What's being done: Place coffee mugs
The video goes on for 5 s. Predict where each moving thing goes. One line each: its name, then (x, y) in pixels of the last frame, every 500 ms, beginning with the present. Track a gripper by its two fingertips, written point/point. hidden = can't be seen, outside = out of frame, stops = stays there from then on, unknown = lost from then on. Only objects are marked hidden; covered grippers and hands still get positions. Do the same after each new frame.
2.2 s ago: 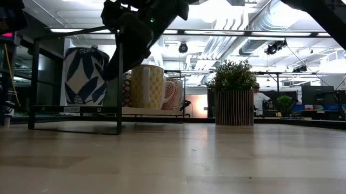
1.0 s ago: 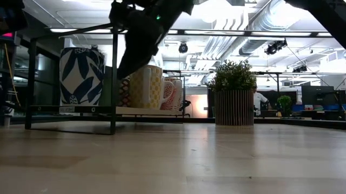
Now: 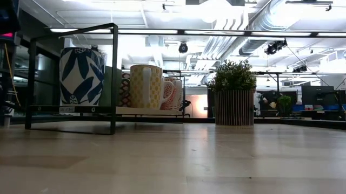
white mug with blue leaf pattern: (82, 77) (82, 77) (82, 77) (82, 77) (82, 77) (82, 77) (80, 77) (73, 77) (67, 77) stops
robot's left gripper: outside outside outside (133, 13)/(133, 13) (130, 47)/(130, 47) (111, 53)/(111, 53) (101, 54)/(100, 54) (99, 55)/(98, 55) (92, 57)/(92, 56) (101, 57)/(100, 57) outside
robot's right gripper: outside outside outside outside/(245, 3) outside/(246, 5) (249, 3)/(246, 11) (249, 3)/(246, 11) (249, 3)/(246, 11) (250, 5)/(247, 13) (250, 5)/(247, 13) (265, 24)/(262, 31)

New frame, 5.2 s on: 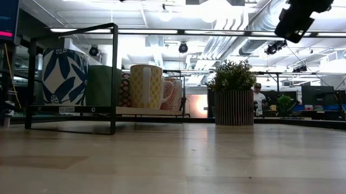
blue mug with white handle: hidden hidden hidden hidden hidden hidden hidden (345, 70) (345, 70) (342, 75) (310, 82)
robot's right gripper: (284, 25)/(280, 34) outside outside outside outside outside outside outside outside outside outside

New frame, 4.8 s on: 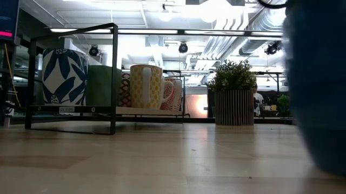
blue mug with white handle: (338, 82) (267, 82) (265, 83) (253, 84) (197, 90) stops
robot's right gripper: outside (286, 84)/(282, 96) outside (309, 45)/(301, 65) (204, 65)/(206, 75) (199, 24)/(199, 34) (194, 32)/(193, 40) (190, 34)/(187, 41) (193, 53)/(189, 59) (194, 78)/(190, 81) (188, 89)/(187, 90)

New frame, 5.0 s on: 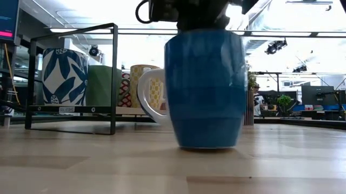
blue mug with white handle: (199, 88) (178, 52) (165, 50) (151, 59) (137, 68) (129, 71) (123, 72) (120, 75) (121, 76) (121, 77) (116, 79)
robot's right gripper: (188, 89)/(187, 90) (177, 60)/(177, 60) (167, 52)/(167, 52) (151, 58)/(151, 58) (137, 64)/(137, 64) (128, 66)/(128, 66) (125, 71)/(125, 71) (121, 71)/(121, 71) (124, 73)/(124, 73) (124, 72)/(124, 72) (121, 69)/(122, 71)

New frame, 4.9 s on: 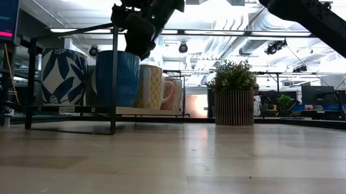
robot's right gripper: (122, 71)/(122, 72) (123, 62)/(124, 63) (124, 61)/(125, 62) (128, 20)/(129, 23) (136, 14)/(137, 18) outside outside outside outside (267, 8)/(261, 14) (283, 36)/(276, 40)

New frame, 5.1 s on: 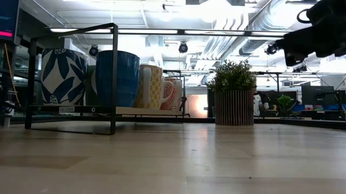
robot's right gripper: (284, 38)/(277, 42) (286, 40)/(279, 44) (280, 42)/(274, 46) (278, 44)/(273, 48) stops

